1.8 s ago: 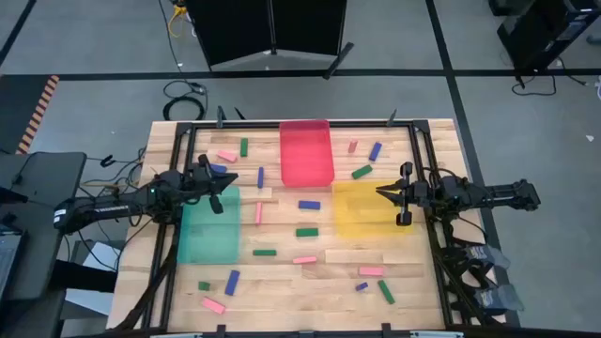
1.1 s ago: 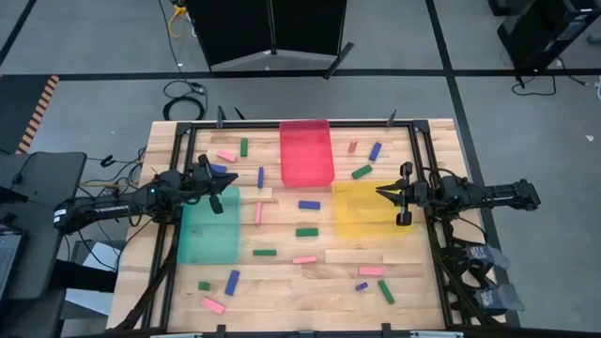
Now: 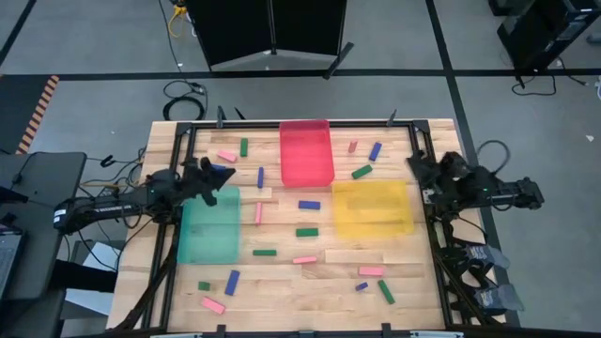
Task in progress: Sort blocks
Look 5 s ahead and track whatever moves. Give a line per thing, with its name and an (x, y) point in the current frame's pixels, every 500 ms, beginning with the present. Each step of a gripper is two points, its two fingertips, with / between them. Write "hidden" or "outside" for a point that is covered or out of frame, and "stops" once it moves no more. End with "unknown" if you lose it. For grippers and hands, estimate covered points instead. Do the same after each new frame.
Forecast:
robot's left gripper: (235, 170)/(235, 170) (235, 181)/(234, 182) (236, 198)/(235, 199) (265, 205)/(265, 209) (260, 211)/(260, 214) (260, 217)/(259, 220) stops
robot's right gripper: (404, 161)/(403, 160) (360, 170)/(360, 169) (340, 196)/(339, 194) (334, 208)/(333, 205) (330, 251)/(330, 248) (337, 279)/(337, 271) (364, 302)/(362, 283) (364, 300)/(362, 280) (363, 297)/(361, 280) (362, 290)/(361, 284) (363, 289)/(362, 285)

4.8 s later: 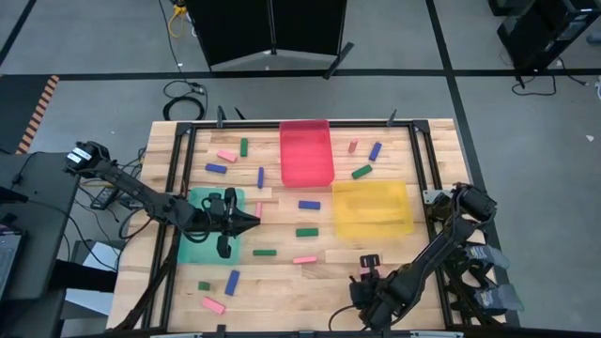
small blue block: hidden hidden (314, 186) hidden (314, 146) stops
green block: (265, 253) (265, 253) (265, 253) (265, 253) (265, 253) hidden hidden hidden (297, 236) (347, 214) (350, 218)
robot's left gripper: (260, 220)/(260, 223) (260, 220)/(260, 223) (260, 220)/(260, 223) (260, 220)/(260, 223) (260, 219)/(260, 222) (271, 232)/(272, 239) (269, 246)/(269, 261) (268, 251)/(268, 258) (303, 232)/(304, 237) (347, 212)/(348, 216) (350, 207)/(353, 219)
robot's right gripper: (363, 290)/(363, 285) (355, 273)/(355, 269) (314, 186)/(316, 182) (310, 144)/(315, 138) (310, 138)/(321, 125) (347, 175)/(353, 164) (343, 191)/(349, 181) (341, 194)/(346, 184) (347, 191)/(350, 181) (351, 199)/(353, 187) (353, 204)/(354, 192)

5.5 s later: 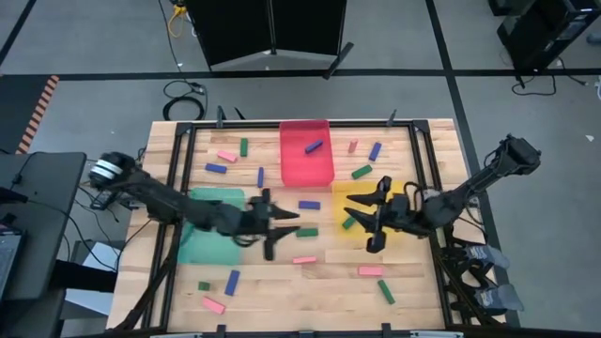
pink block: (304, 260) (304, 260) (304, 260) (304, 260) (304, 260) (304, 260) hidden hidden hidden (258, 234) (231, 229)
robot's left gripper: (298, 216)/(299, 227) (264, 223)/(264, 234) (253, 228)/(253, 240) (252, 226)/(251, 237) (252, 226)/(251, 237) (252, 226)/(251, 237) (252, 226)/(251, 237) (252, 226)/(251, 237) (249, 223)/(248, 235) (239, 227)/(236, 239) (224, 235)/(220, 249)
robot's right gripper: (344, 208)/(346, 197) (317, 228)/(320, 217) (296, 244)/(299, 232) (298, 254)/(299, 243) (299, 269)/(300, 256) (300, 273)/(300, 258) (302, 269)/(303, 257) (302, 267)/(303, 260) (282, 260)/(283, 252) (252, 233)/(254, 225) (219, 232)/(221, 224)

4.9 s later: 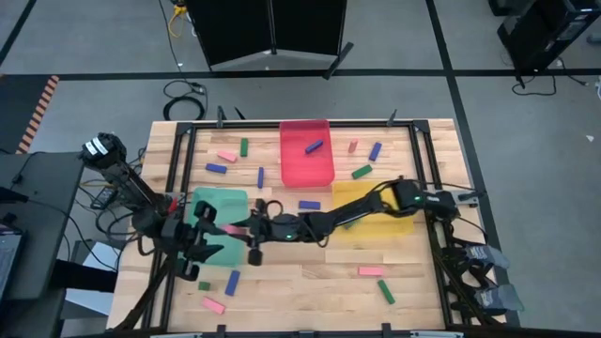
pink block: (233, 229) (222, 227) stops
green block: hidden (307, 232) (307, 232) (307, 232) (307, 232) hidden hidden hidden hidden (345, 218) (345, 218)
robot's left gripper: (226, 233)/(222, 247) (224, 236)/(220, 249) (225, 235)/(222, 249) (244, 223)/(245, 234) (277, 222)/(280, 233) (304, 216)/(307, 225) (311, 222)/(313, 235) (307, 225)/(309, 238) (309, 230)/(310, 236) (340, 221)/(341, 228) (349, 202)/(350, 208)
robot's right gripper: (228, 232)/(229, 225) (212, 231)/(215, 217) (248, 216)/(252, 205) (330, 192)/(337, 182) (361, 193)/(368, 183) (366, 206)/(373, 195) (367, 209)/(374, 197) stops

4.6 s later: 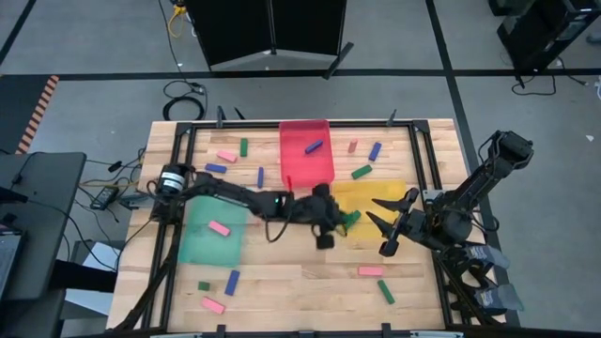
pink block: (371, 270) hidden hidden hidden hidden hidden hidden hidden (292, 240) (239, 231) (220, 235)
robot's left gripper: (345, 212)/(345, 219) (348, 203)/(349, 209) (346, 202)/(349, 219) (293, 201)/(293, 215) (275, 210)/(274, 224) (275, 210)/(273, 224) (275, 210)/(273, 224) (275, 210)/(273, 224) (251, 201)/(246, 216) (227, 194)/(221, 210) (230, 196)/(224, 212)
robot's right gripper: (366, 212)/(372, 200) (366, 213)/(372, 201) (366, 214)/(371, 201) (333, 261)/(334, 247) (361, 287)/(362, 274) (363, 283)/(365, 266) (362, 280)/(364, 267) (355, 270)/(356, 264) (284, 242)/(285, 235) (225, 232)/(226, 225) (211, 239)/(213, 223)

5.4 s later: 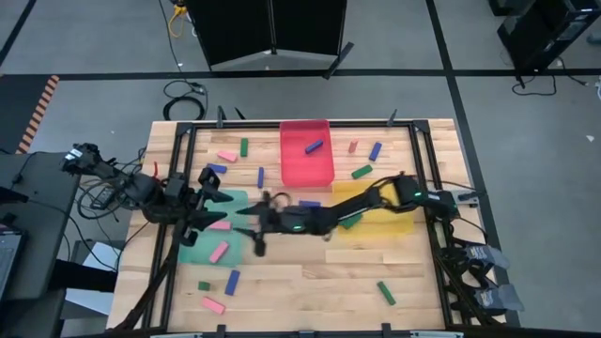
robot's left gripper: (233, 198)/(227, 214) (256, 203)/(257, 215) (285, 217)/(288, 230) (302, 220)/(305, 233) (305, 221)/(308, 235) (289, 222)/(293, 234) (276, 210)/(283, 219) (273, 211)/(280, 219) (296, 213)/(302, 223) (290, 212)/(296, 222) (272, 209)/(279, 217)
robot's right gripper: (233, 227)/(236, 211) (311, 215)/(316, 202) (338, 217)/(343, 203) (319, 233)/(323, 218) (297, 242)/(302, 226) (313, 236)/(320, 222) (322, 230)/(328, 218) stops

